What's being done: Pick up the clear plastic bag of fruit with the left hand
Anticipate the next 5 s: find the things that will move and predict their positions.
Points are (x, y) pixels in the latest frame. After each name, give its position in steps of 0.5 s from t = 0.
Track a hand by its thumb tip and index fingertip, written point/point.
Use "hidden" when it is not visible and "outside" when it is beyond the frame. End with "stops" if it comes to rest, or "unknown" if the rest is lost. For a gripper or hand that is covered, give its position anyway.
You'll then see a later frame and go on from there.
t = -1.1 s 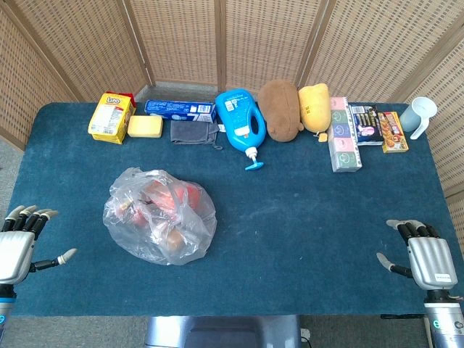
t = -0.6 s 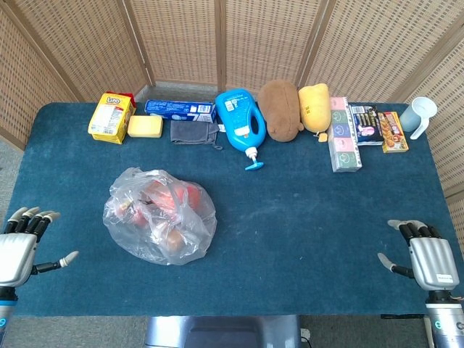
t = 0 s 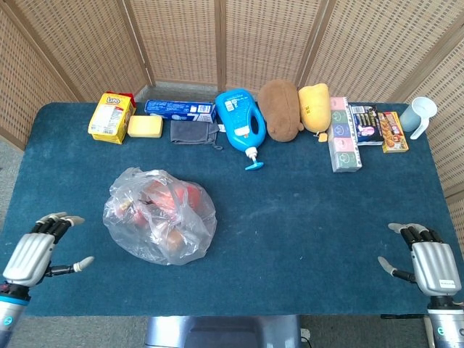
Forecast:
left hand: (93, 258)/(83, 220) (113, 259)/(117, 224) (118, 242)/(143, 220) (120, 216)/(151, 201) (127, 210)/(149, 189) (136, 210)/(160, 189) (135, 189)/(157, 174) (123, 170)/(148, 162) (139, 167)/(158, 159) (143, 163)/(159, 157) (142, 155)/(162, 153)
right hand: (378, 257)/(389, 225) (381, 257)/(392, 225) (384, 257)/(395, 225) (384, 257)/(395, 225) (385, 257)/(396, 225) (388, 257)/(399, 225) (391, 258)/(403, 227) (391, 259)/(403, 227) (396, 260)/(409, 229) (400, 261)/(414, 230) (404, 262)/(418, 231)

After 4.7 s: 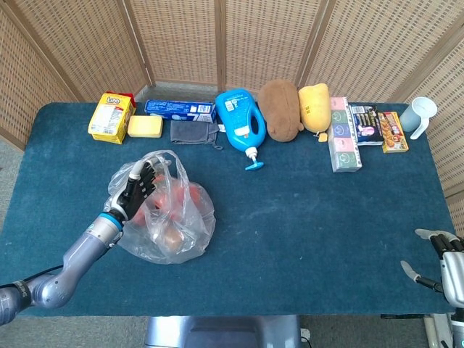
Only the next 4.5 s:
clear plastic bag of fruit: (161, 211) (161, 210) (162, 209) (162, 209) (162, 212) (162, 213) (162, 214) (160, 210) (157, 195) (178, 187)
left hand: (141, 161)/(158, 157) (143, 150)/(165, 151) (141, 141)/(171, 145) (130, 138)/(170, 142) (128, 144)/(175, 146) (133, 146)/(166, 144) (145, 158)/(160, 150) (154, 157)/(161, 147) (167, 137)/(175, 127) (190, 119)/(200, 107)

